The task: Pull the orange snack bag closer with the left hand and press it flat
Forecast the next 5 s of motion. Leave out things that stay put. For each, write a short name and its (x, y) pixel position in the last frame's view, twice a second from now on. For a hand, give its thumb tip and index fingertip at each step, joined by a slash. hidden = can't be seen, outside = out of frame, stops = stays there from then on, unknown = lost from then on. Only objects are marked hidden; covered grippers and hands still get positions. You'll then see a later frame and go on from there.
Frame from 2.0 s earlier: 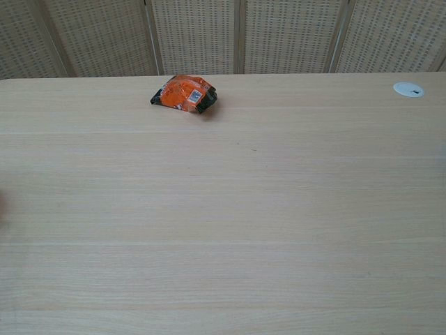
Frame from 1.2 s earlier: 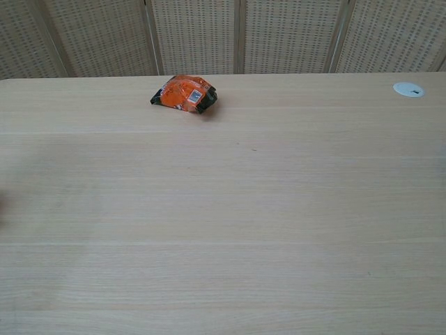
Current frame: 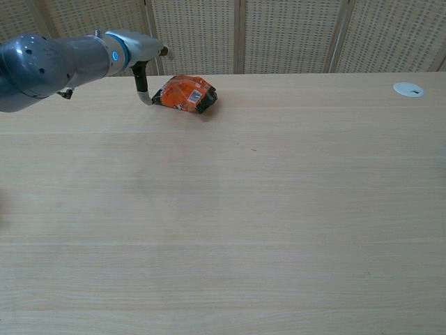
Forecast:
orange snack bag: (185, 94) (185, 94) (186, 95) (173, 97) (164, 96) (167, 98) (174, 102) (182, 107) (185, 110) stops
left robot hand: (150, 103)/(172, 59) (166, 112)/(185, 67) (172, 130)/(194, 83) (149, 130)/(173, 88) (138, 118)/(162, 77) (148, 123)/(170, 80) (147, 139)/(174, 96) (118, 164)/(153, 128) (111, 151)/(149, 119) (169, 119)/(200, 75) (180, 129)/(205, 85)

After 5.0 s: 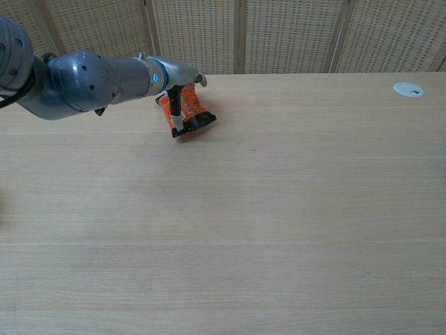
orange snack bag: (185, 110) (176, 117) (167, 126) (167, 126) (166, 128) (148, 139) (141, 143) (143, 143) (134, 153) (131, 156) (137, 153)
left robot hand: (180, 129)/(205, 85) (167, 151)/(196, 111) (100, 156)/(140, 124) (123, 134)/(168, 90) (133, 154)/(176, 110) (94, 163)/(144, 120) (79, 162)/(128, 117) (118, 175)/(160, 126) (89, 173)/(138, 128) (92, 178)/(145, 135) (103, 184)/(157, 138)

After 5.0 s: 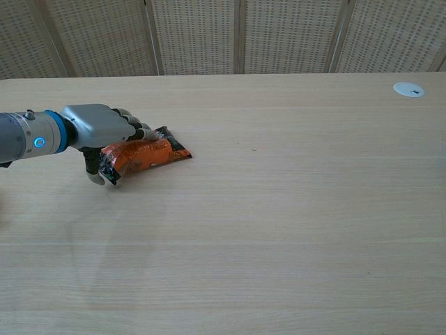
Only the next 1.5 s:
orange snack bag: (137, 153) (149, 151) (150, 135) (160, 58)
left robot hand: (103, 184)/(157, 138) (116, 176)/(166, 138) (128, 153)/(160, 119) (134, 83)/(170, 37)

